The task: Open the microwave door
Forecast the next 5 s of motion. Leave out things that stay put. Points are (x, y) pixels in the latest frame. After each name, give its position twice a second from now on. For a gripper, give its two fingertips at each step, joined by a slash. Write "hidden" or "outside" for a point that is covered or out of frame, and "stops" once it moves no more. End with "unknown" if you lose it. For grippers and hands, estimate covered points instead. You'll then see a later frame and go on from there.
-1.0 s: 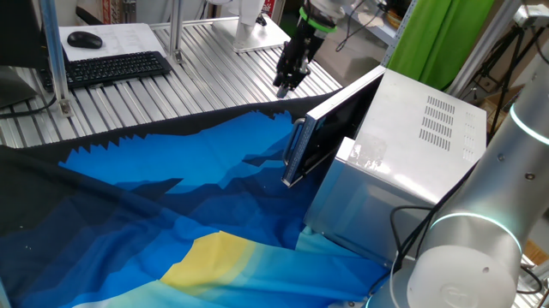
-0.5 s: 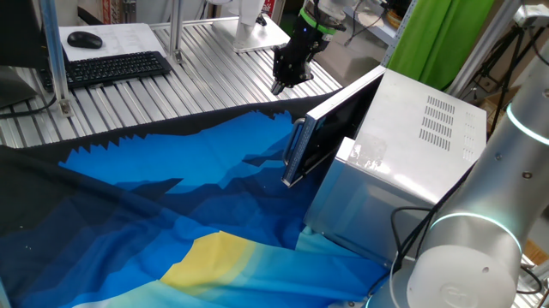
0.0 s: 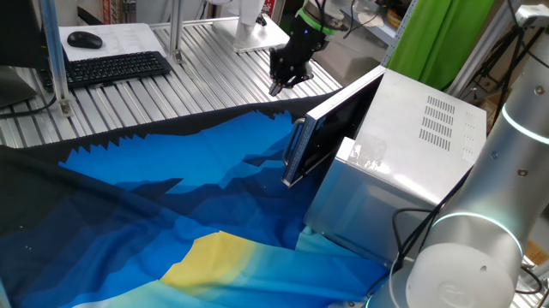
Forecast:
black robot gripper: (271, 94)/(274, 95) (269, 101)/(272, 101) (269, 108)/(273, 109) (269, 108)/(273, 109) (276, 108)/(281, 109) (284, 113)/(289, 114) (284, 115)/(288, 115) (281, 115)/(285, 115) (272, 118)/(276, 119) (258, 127)/(261, 127) (251, 136)/(255, 136)

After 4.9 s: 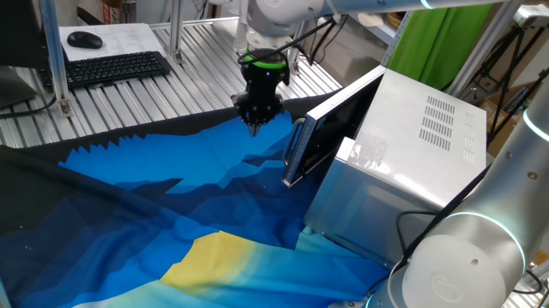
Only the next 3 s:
black robot gripper: (251, 135)/(256, 135) (250, 137)/(255, 137) (247, 138)/(250, 139) (238, 141)/(242, 142) (228, 150)/(232, 150) (224, 156)/(228, 156) (224, 157)/(228, 157)

